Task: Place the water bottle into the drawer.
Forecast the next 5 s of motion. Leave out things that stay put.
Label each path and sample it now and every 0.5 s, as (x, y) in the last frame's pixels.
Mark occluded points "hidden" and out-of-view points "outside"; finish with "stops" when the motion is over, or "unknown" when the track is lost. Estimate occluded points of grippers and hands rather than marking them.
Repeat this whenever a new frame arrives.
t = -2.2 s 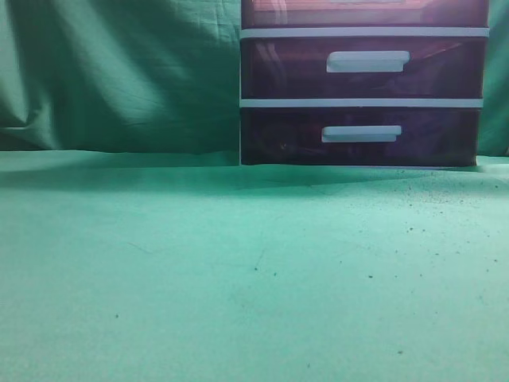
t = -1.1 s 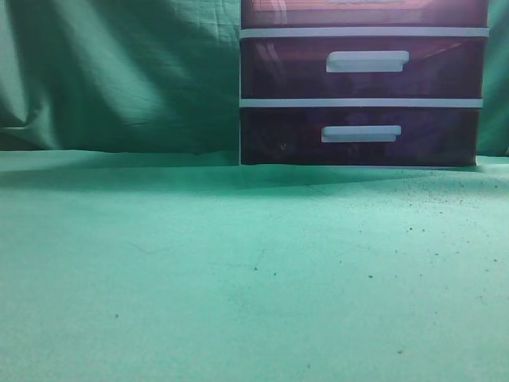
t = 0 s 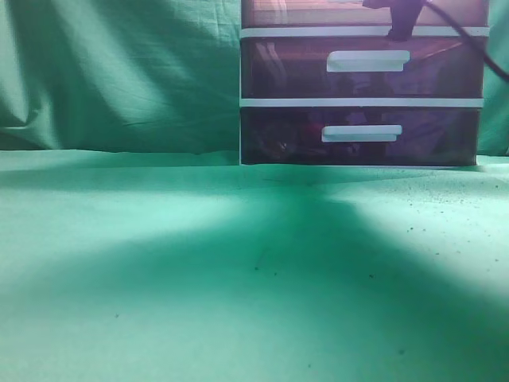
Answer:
translucent purple drawer: (363, 10) (368, 8) (372, 6) stops
clear water bottle: hidden hidden hidden hidden hidden hidden (289, 6) (293, 6) (295, 6) (334, 6) (362, 6)

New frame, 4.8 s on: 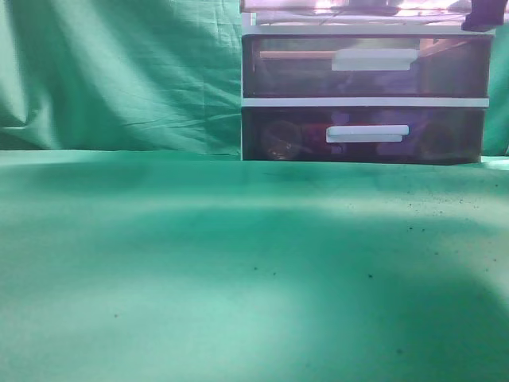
translucent purple drawer: (375, 5) (374, 5) (371, 6) (365, 9) stops
clear water bottle: (362, 6) (362, 5) (355, 8) (343, 10) (338, 11) stops

